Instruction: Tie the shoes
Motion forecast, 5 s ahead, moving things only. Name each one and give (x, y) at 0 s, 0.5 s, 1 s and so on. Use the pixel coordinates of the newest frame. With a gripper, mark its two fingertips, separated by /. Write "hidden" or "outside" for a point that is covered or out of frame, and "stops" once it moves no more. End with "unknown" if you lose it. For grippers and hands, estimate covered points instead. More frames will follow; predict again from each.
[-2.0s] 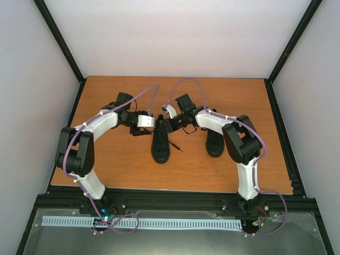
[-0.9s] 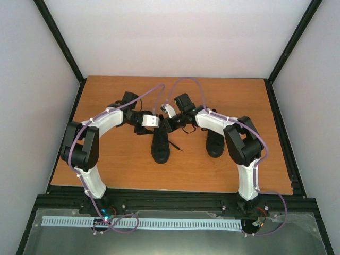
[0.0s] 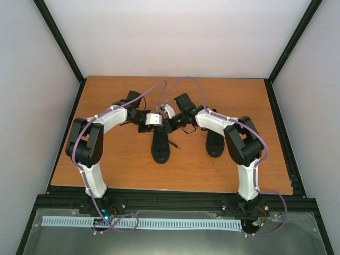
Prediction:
robot's left gripper: (159, 128)/(159, 128) (159, 128)/(159, 128) (159, 128)/(159, 128) (159, 127)/(159, 128) (159, 127)/(159, 129) (153, 122)/(153, 130) (150, 119)/(150, 128) (156, 118)/(155, 128) (157, 124)/(157, 124) (149, 127)/(149, 127) (147, 130)/(147, 133)
robot's right gripper: (158, 130)/(158, 129) (166, 123)/(167, 122) (161, 131)/(163, 131) (159, 130)/(161, 129) (160, 130)/(160, 130) (162, 130)/(162, 129) (161, 129)/(162, 129) (161, 129)/(162, 129) (162, 129)/(162, 129) (165, 126)/(166, 126) (164, 127)/(165, 127)

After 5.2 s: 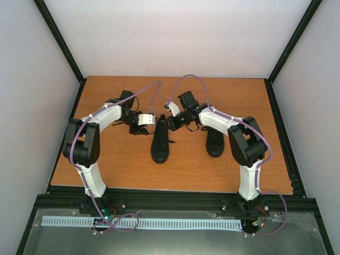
robot's left gripper: (148, 126)/(148, 134) (156, 119)/(155, 129) (154, 120)/(154, 128) (153, 122)/(152, 130) (153, 117)/(152, 128) (158, 119)/(155, 131) (160, 123)/(158, 133) (160, 127)/(160, 128) stops

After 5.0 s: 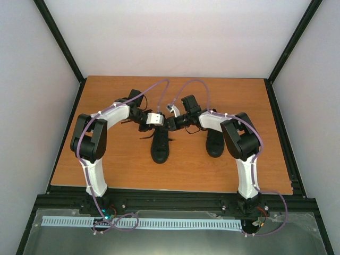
robot's left gripper: (160, 128)/(160, 128) (160, 128)/(160, 128) (156, 119)/(154, 128) (154, 115)/(152, 124) (155, 122)/(155, 124) (149, 126)/(149, 127) (145, 133)/(145, 134) (147, 122)/(146, 131) (154, 123)/(153, 131) (158, 125)/(158, 130) (158, 127)/(158, 130)

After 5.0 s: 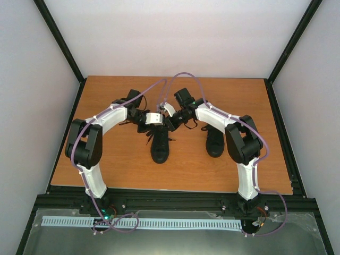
robot's right gripper: (160, 129)/(160, 129) (160, 129)/(160, 128) (158, 129)/(161, 126) (162, 127)/(166, 124) (161, 132)/(165, 130) (162, 131)/(164, 130) (163, 132)/(164, 131) (164, 131)/(164, 131) (164, 131)/(164, 131) (165, 131)/(165, 131) (167, 132)/(168, 131)

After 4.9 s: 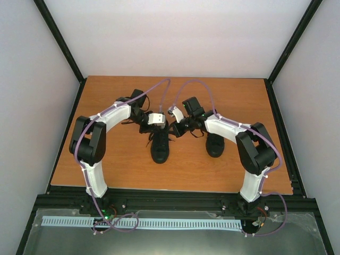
robot's left gripper: (160, 129)/(159, 133) (154, 123)/(154, 133) (149, 128)/(150, 138) (151, 133)/(151, 141) (147, 136)/(147, 136) (144, 135)/(144, 136) (154, 121)/(155, 131) (166, 128)/(167, 132) (163, 131)/(163, 134) stops
robot's right gripper: (167, 131)/(167, 131) (168, 131)/(168, 131) (168, 131)/(168, 131) (168, 131)/(168, 131) (170, 132)/(170, 132) (177, 136)/(178, 136) (174, 130)/(175, 130) (174, 130)/(175, 130) (175, 129)/(175, 128) (173, 129)/(176, 127) (165, 134)/(170, 132)

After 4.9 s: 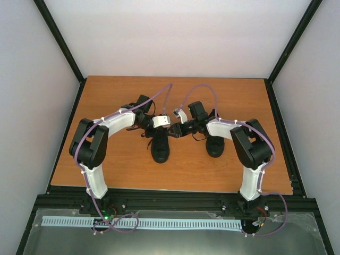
robot's left gripper: (162, 132)/(162, 134) (161, 132)/(162, 134) (160, 132)/(161, 134) (160, 132)/(161, 134) (160, 132)/(161, 134) (160, 133)/(160, 133) (158, 126)/(160, 134) (155, 129)/(156, 132) (157, 139)/(159, 144) (158, 139)/(160, 143) (158, 140)/(158, 140)
robot's right gripper: (166, 133)/(171, 131) (167, 137)/(167, 137) (171, 134)/(172, 134) (176, 135)/(176, 134) (177, 135)/(177, 135) (178, 135)/(178, 135) (176, 135)/(179, 134) (176, 133)/(182, 131) stops

